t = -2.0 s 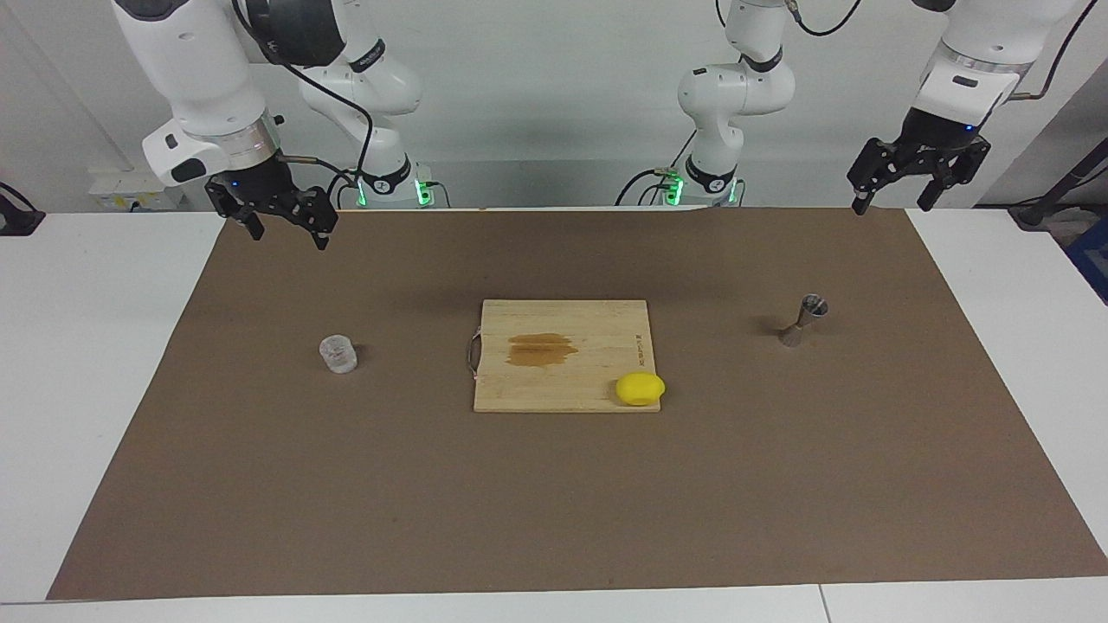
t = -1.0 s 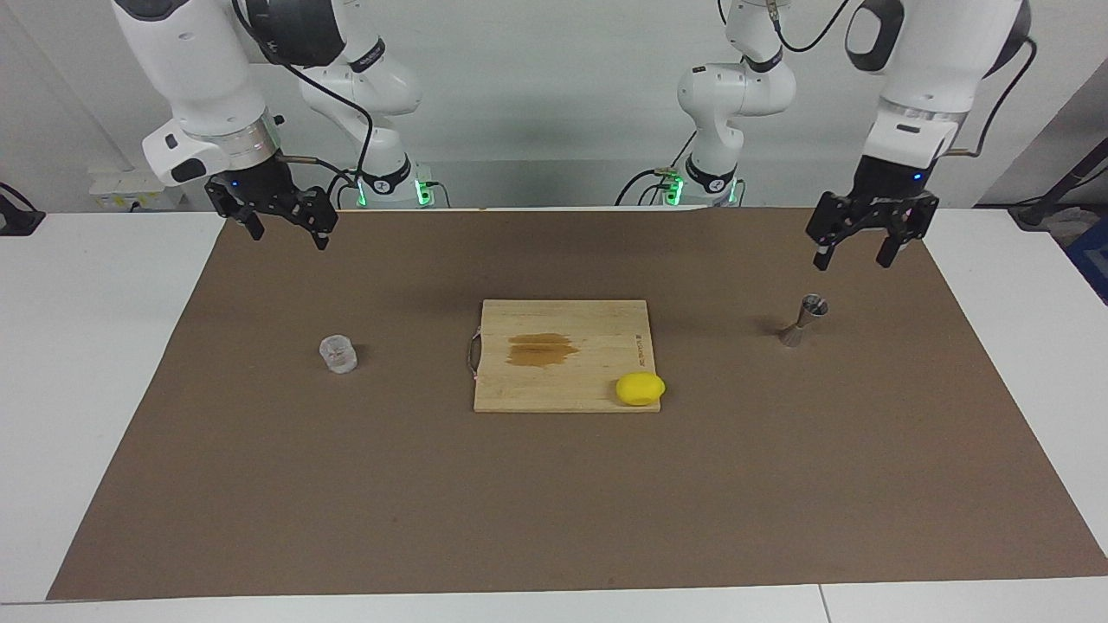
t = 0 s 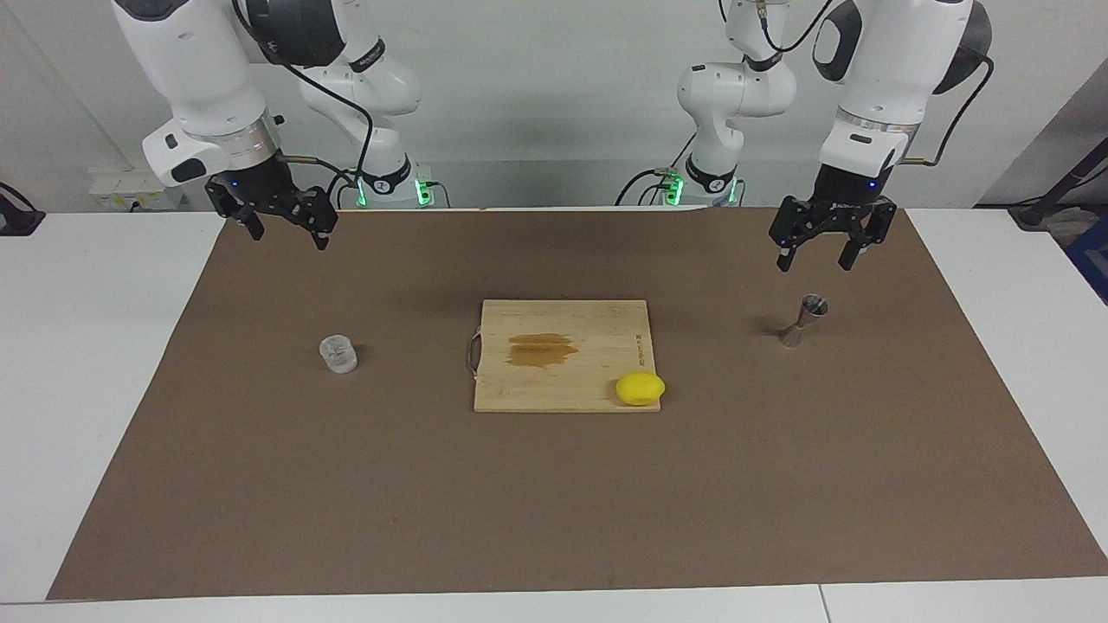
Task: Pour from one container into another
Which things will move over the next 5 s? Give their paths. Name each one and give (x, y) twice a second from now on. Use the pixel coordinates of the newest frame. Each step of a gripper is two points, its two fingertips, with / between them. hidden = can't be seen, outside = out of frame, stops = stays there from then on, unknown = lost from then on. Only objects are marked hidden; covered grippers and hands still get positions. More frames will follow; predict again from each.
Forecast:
robot's left gripper: (788, 266)/(845, 265) (769, 255)/(825, 255) (816, 242)/(870, 258) (854, 243)/(896, 279) (856, 239)/(881, 287) (854, 260)/(870, 308) (852, 284)/(873, 326) (826, 284)/(844, 325) (814, 282)/(831, 323) stops

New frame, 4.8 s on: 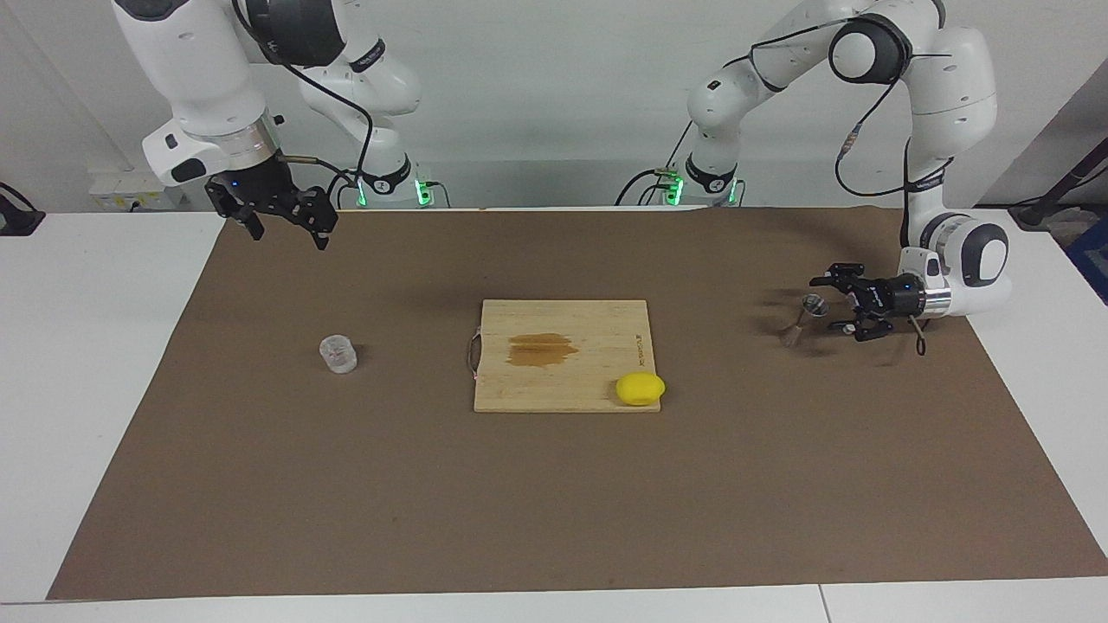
metal jigger: (803, 320) (803, 320) (803, 320) (803, 320) (803, 320) (803, 320) (803, 319) (789, 316) (725, 320) (636, 331) (567, 338)
robot's left gripper: (814, 285)/(832, 325) (810, 290)/(828, 330) (807, 296)/(821, 327) (806, 297)/(819, 327) (806, 296)/(819, 326) (807, 299)/(817, 322) (807, 299)/(817, 321) (797, 286)/(806, 308) (733, 288)/(739, 310) (636, 301)/(643, 324) (553, 311)/(560, 335)

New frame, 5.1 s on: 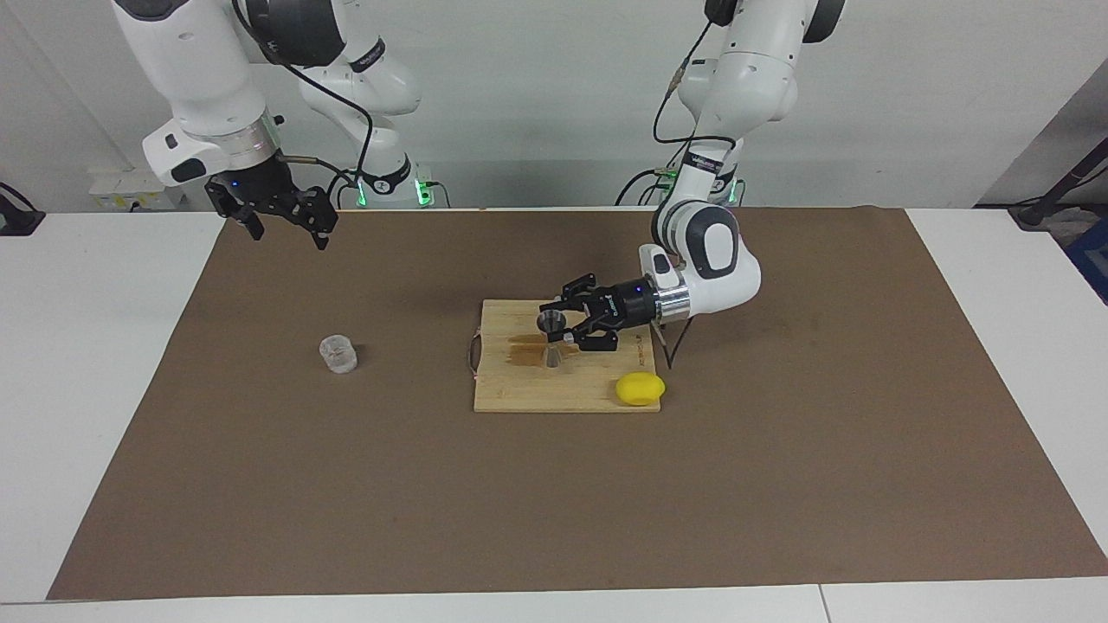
robot's left gripper: (544, 313)/(552, 337) (530, 314)/(538, 338) (525, 315)/(533, 338) (524, 319)/(532, 343) (538, 312)/(554, 353) (592, 302)/(610, 341) (684, 299)/(701, 336) (795, 279)/(813, 318) (869, 241)/(893, 285) (855, 197)/(892, 244) (823, 189)/(871, 229)
robot's right gripper: (261, 235)/(321, 244) (261, 235)/(321, 244) (261, 235)/(321, 244) (261, 235)/(321, 244) (269, 235)/(327, 244) (283, 257)/(315, 278) (288, 305)/(304, 333) (288, 333)/(296, 366) (304, 345)/(307, 382) (340, 339)/(347, 374) (344, 345)/(349, 367)

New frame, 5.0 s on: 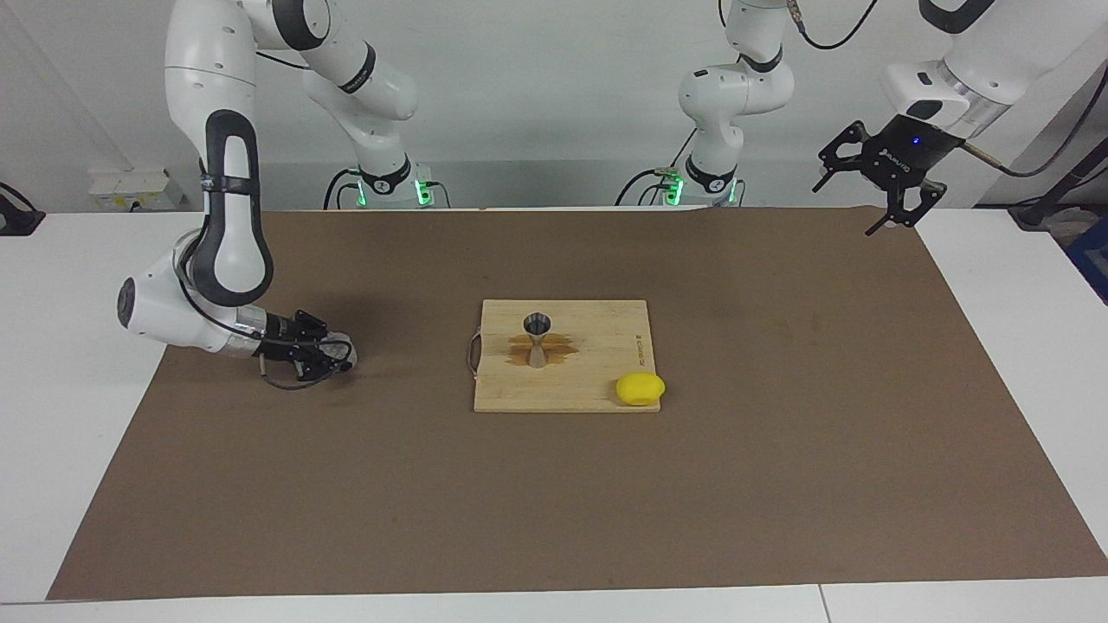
small clear glass: (338, 353) (343, 350) (409, 344) (473, 344) (499, 337) (508, 328) (509, 322) (509, 320) (504, 322) (490, 332) (444, 345)
robot's left gripper: (821, 190)/(871, 228) (811, 196)/(870, 217) (822, 200)/(882, 212) (836, 210)/(897, 216) (833, 226)/(892, 229) (844, 242)/(902, 243) stops
robot's right gripper: (345, 346)/(349, 366) (348, 343)/(352, 364) (415, 343)/(419, 366) (468, 344)/(473, 367) (500, 332)/(511, 353) (500, 323)/(515, 343) (502, 321)/(519, 340) (498, 320)/(516, 339) (499, 318)/(515, 337) (494, 323)/(504, 345) (450, 346)/(451, 372)

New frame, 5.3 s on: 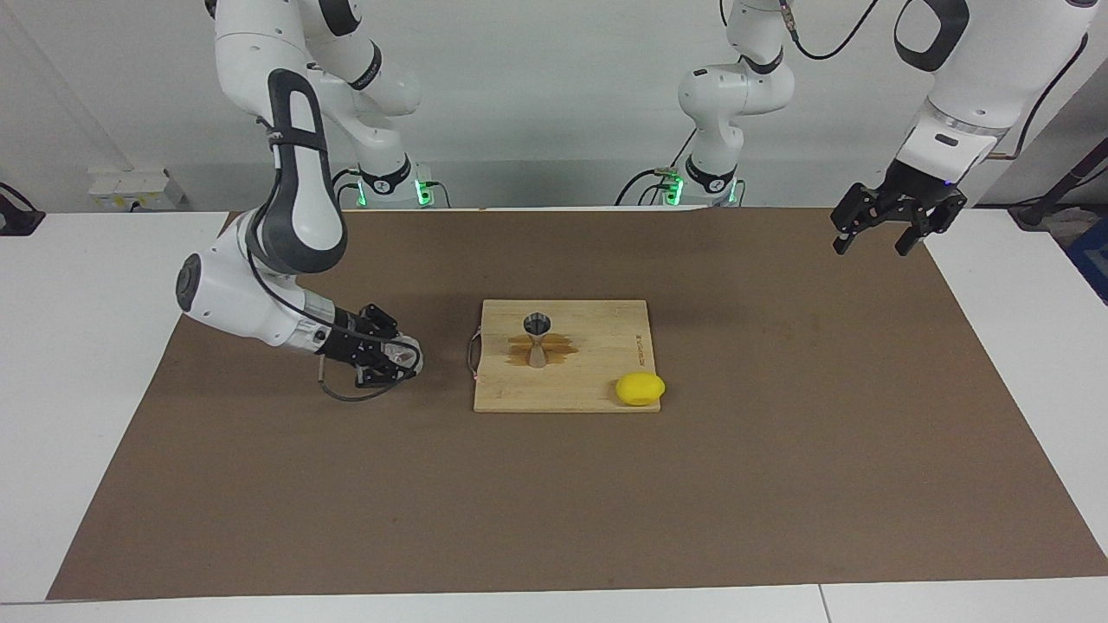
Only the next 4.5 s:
small clear glass: (402, 353) (339, 355) stops
robot's right gripper: (412, 349)/(412, 373) (346, 349)/(346, 370) (347, 355)/(346, 376) (324, 344)/(325, 382) (276, 331)/(295, 362) (283, 315)/(329, 332) (275, 270)/(333, 283) (268, 247)/(329, 256) (273, 245)/(334, 254) (280, 243)/(341, 251)

